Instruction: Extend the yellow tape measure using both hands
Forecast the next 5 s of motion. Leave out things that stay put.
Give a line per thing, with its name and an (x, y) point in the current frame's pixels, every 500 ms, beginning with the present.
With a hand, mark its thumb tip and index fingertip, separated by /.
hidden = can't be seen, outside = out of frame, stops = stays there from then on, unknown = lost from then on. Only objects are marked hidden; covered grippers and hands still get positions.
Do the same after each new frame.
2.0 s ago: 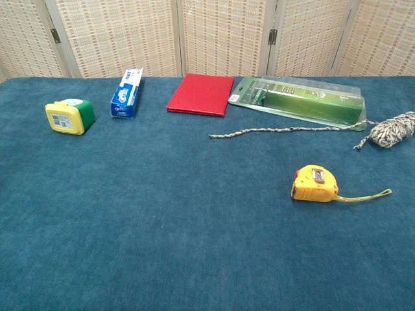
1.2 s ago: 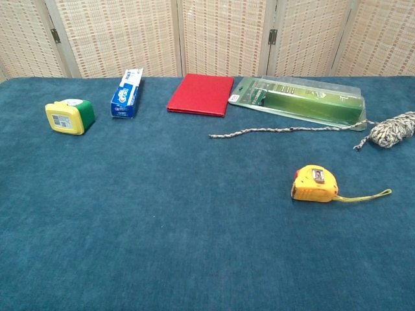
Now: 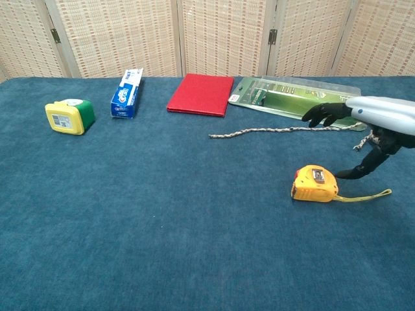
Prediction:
yellow tape measure: (315, 184) (315, 184) (315, 183) (315, 181) (314, 180) (308, 173) (280, 148) (243, 123) (207, 108) (186, 99) (172, 101)
left robot hand: outside outside outside outside outside outside outside (28, 87)/(38, 33) (78, 92)/(84, 47) (118, 96)/(120, 56) (135, 99)/(133, 61)
right robot hand: (336, 176)/(303, 120) (313, 196)/(280, 144) (315, 198)/(285, 147) (316, 199)/(287, 156) (317, 199)/(293, 165) (310, 190)/(289, 160) (282, 165)/(263, 135) (245, 138)/(227, 110) (207, 123)/(193, 95) (185, 113)/(175, 85) (170, 114)/(163, 86)

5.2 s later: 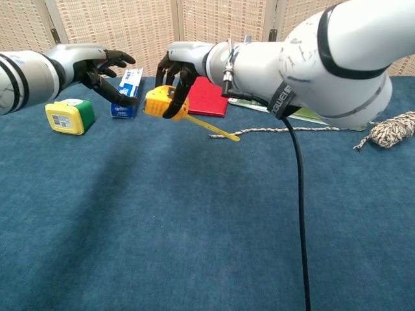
yellow tape measure: (166, 103) (156, 105) (154, 105) (153, 105) (155, 107) (157, 108) (160, 108) (162, 107) (165, 106) (178, 103) (212, 97)
left robot hand: (137, 100)/(134, 62) (134, 100)/(133, 68) (136, 105)/(134, 71) (139, 108)/(136, 71) (138, 110)/(135, 74) (134, 108)/(130, 75) (128, 104)/(123, 75) (124, 100)/(129, 91) (121, 98)/(125, 93) (107, 94)/(110, 89) (82, 91)/(84, 86)
right robot hand: (164, 117)/(158, 89) (153, 119)/(147, 90) (152, 118)/(145, 90) (150, 119)/(143, 91) (153, 121)/(146, 93) (155, 121)/(148, 93) (158, 121)/(150, 93) (160, 120)/(153, 92) (163, 119)/(156, 91) (177, 116)/(170, 89) (212, 110)/(202, 83)

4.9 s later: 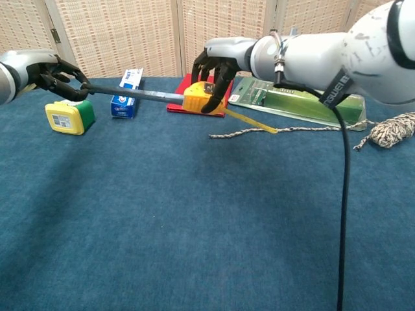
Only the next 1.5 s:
yellow tape measure: (203, 98) (248, 93) (273, 89) (288, 87)
left robot hand: (87, 91)/(89, 86) (62, 91)/(65, 86) (48, 92)/(52, 87) (40, 93)/(44, 87)
right robot hand: (203, 111)/(194, 84) (248, 106)/(236, 79) (274, 103)/(260, 76) (289, 100)/(275, 74)

